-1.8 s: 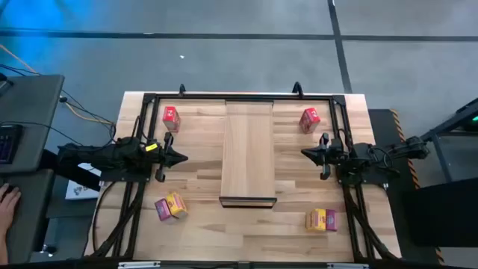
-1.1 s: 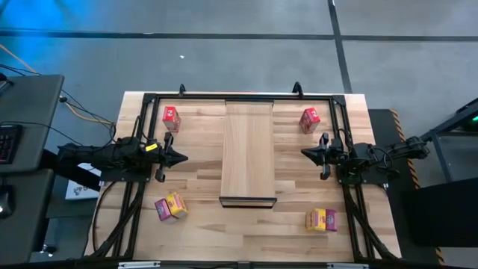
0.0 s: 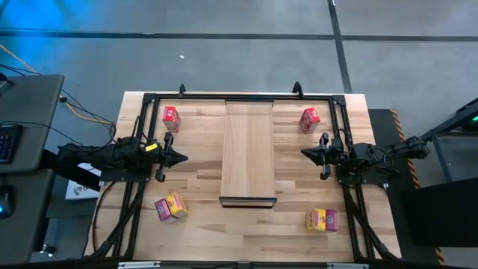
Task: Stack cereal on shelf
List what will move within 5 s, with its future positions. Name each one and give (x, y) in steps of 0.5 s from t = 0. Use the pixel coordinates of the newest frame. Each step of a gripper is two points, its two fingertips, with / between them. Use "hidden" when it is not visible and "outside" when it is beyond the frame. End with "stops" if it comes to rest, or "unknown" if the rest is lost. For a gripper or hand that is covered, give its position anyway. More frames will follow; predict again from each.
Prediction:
red cereal box: (309, 120) (309, 120) (309, 120) (309, 120) (309, 120) (309, 120) (309, 120) (309, 120) (306, 121) (292, 122) (277, 123)
robot's right gripper: (301, 151)/(301, 151) (301, 151)/(301, 151) (301, 151)/(301, 151) (302, 149)/(302, 149) (317, 117)/(318, 116) (308, 108)/(323, 105) (304, 111)/(319, 107) (301, 121)/(315, 117) (303, 121)/(312, 118) (308, 118)/(312, 116) (296, 105)/(299, 101)

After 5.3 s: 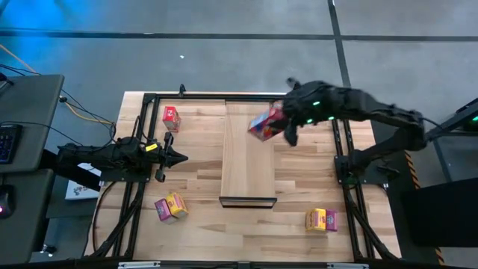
red cereal box: (268, 123) (260, 125) (262, 120) (266, 113) (271, 106) (270, 109) stops
robot's right gripper: (268, 125)/(269, 119) (261, 126)/(263, 120) (260, 115)/(264, 111) (263, 110)/(269, 109) (269, 104)/(274, 102) (267, 106)/(273, 104) (267, 108)/(273, 106) (264, 109)/(274, 106) (262, 111)/(273, 107) (265, 115)/(276, 112) (263, 120)/(274, 115)

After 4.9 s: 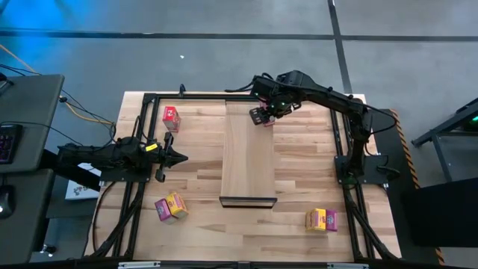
robot's left gripper: (188, 159)/(188, 159) (188, 159)/(188, 159) (188, 159)/(188, 159) (188, 159)/(188, 159) (188, 159)/(188, 159) (188, 159)/(188, 159) (188, 159)/(188, 159) (186, 149)/(186, 150) (183, 127)/(187, 138) (158, 107)/(173, 112) (158, 107)/(172, 110)
robot's right gripper: (264, 120)/(275, 116) (261, 121)/(271, 116) (260, 120)/(271, 115) (267, 123)/(276, 117) (269, 129)/(277, 121) (288, 139)/(294, 130) (284, 137)/(286, 125) (287, 132)/(289, 121) stops

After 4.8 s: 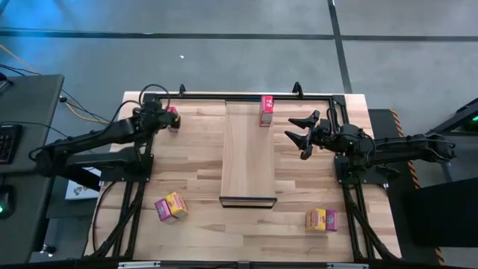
red cereal box: (172, 119) (172, 119) (172, 119) (172, 119) (184, 99) (216, 109) (234, 113) (239, 114) stops
robot's left gripper: (156, 107)/(171, 110) (160, 107)/(175, 109) (161, 111)/(175, 113) (164, 112)/(173, 113) (178, 91)/(185, 94) (214, 103)/(219, 109) (235, 106)/(239, 113) (239, 105)/(243, 113) (238, 103)/(243, 113) (235, 96)/(241, 108) (223, 101)/(224, 103)

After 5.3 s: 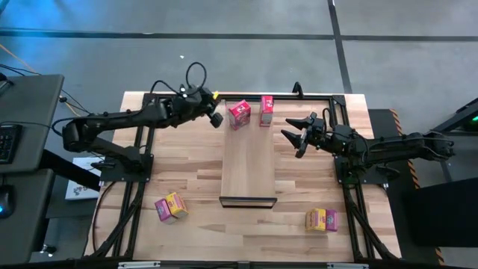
robot's left gripper: (221, 101)/(221, 101) (227, 112)/(227, 112) (231, 118)/(231, 118) (235, 126)/(235, 126) (242, 141)/(242, 141) (241, 127)/(241, 127) (240, 120)/(240, 120) (233, 125)/(233, 125) (206, 145)/(206, 145) (201, 145)/(201, 145) (201, 142)/(201, 142)
robot's right gripper: (281, 130)/(285, 121) (281, 130)/(285, 121) (281, 130)/(285, 121) (281, 130)/(285, 121) (281, 130)/(285, 121) (281, 130)/(285, 121) (282, 129)/(286, 120) (282, 129)/(286, 120) (282, 129)/(286, 120) (282, 129)/(285, 119) (297, 166)/(304, 159)

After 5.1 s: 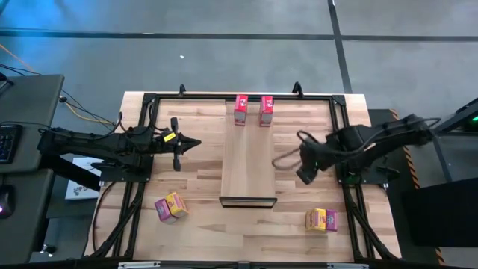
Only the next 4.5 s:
robot's right gripper: (303, 174)/(311, 167) (325, 211)/(337, 205) (313, 225)/(326, 220) (314, 220)/(326, 216) (313, 217)/(326, 215) (313, 218)/(326, 216) (312, 219)/(325, 216) (313, 217)/(326, 215) (312, 217)/(325, 215) (317, 217)/(325, 215)

